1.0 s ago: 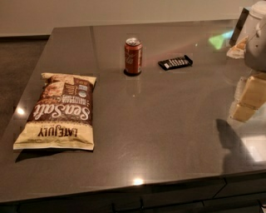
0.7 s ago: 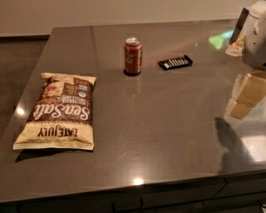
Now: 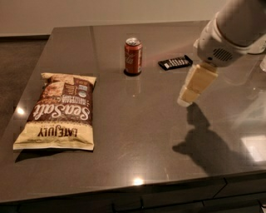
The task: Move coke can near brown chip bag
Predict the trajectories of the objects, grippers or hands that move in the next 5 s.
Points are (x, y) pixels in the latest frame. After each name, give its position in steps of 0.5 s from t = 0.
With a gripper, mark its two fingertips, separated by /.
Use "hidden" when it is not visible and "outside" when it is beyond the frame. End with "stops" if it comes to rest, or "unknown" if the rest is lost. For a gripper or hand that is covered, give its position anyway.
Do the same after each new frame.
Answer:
red coke can: (133, 57) (133, 57) (133, 57) (133, 57) (133, 57) (133, 57) (133, 57) (133, 56) (135, 56) (134, 62) (130, 72)
robot gripper: (182, 104)/(183, 92) (160, 90)/(163, 79) (139, 77)/(143, 67) (126, 70)/(131, 60) (118, 65)/(124, 55) (117, 63)/(123, 52) (119, 59)/(124, 51) (123, 57)/(126, 50) (126, 57)/(129, 50) (127, 65)/(129, 57) (123, 75)/(126, 66)

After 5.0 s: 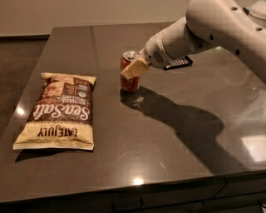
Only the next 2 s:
red coke can: (130, 72) (124, 78) (119, 84) (114, 86) (108, 89)
robot gripper: (123, 75)/(126, 66) (117, 83)/(120, 73) (113, 89)/(116, 79) (107, 93)/(110, 82) (101, 96)/(105, 84)

